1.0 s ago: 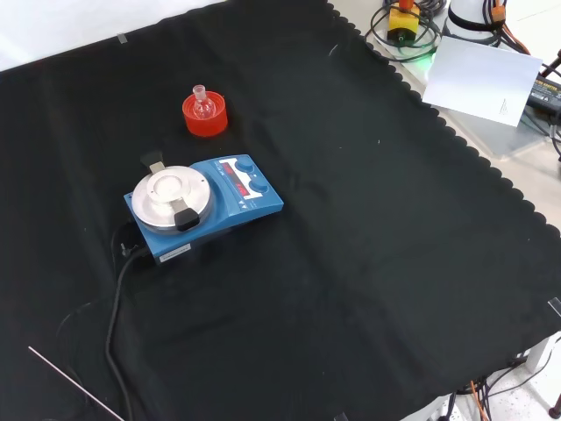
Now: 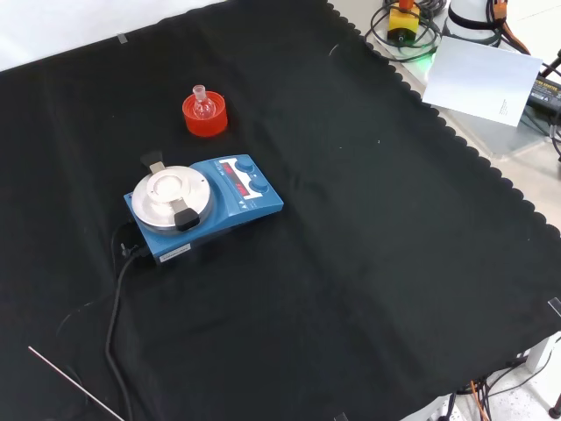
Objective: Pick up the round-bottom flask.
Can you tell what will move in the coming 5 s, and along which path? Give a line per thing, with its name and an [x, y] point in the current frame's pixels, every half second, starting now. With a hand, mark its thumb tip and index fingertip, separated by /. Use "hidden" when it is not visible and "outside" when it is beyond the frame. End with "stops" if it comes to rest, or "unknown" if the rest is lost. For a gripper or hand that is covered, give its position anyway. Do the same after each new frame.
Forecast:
white robot hand: outside outside outside outside [229, 11]/[189, 4] [205, 36]/[165, 23] [200, 55]/[162, 44] [203, 70]/[165, 59] [206, 81]/[171, 72] [209, 90]/[175, 81] [210, 95]/[175, 86]

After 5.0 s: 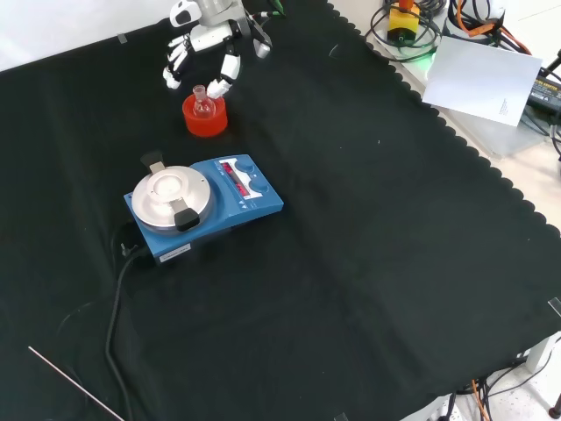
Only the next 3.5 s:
glass round-bottom flask: [203, 103] [203, 103] [203, 103] [203, 103] [203, 103] [203, 103] [202, 100] [199, 88]
white robot hand: [210, 95]/[175, 86] [212, 96]/[182, 91] [210, 97]/[182, 92] [210, 97]/[187, 92] [210, 97]/[192, 91] [210, 98]/[195, 90] [209, 96]/[194, 89] [207, 85]/[190, 75]

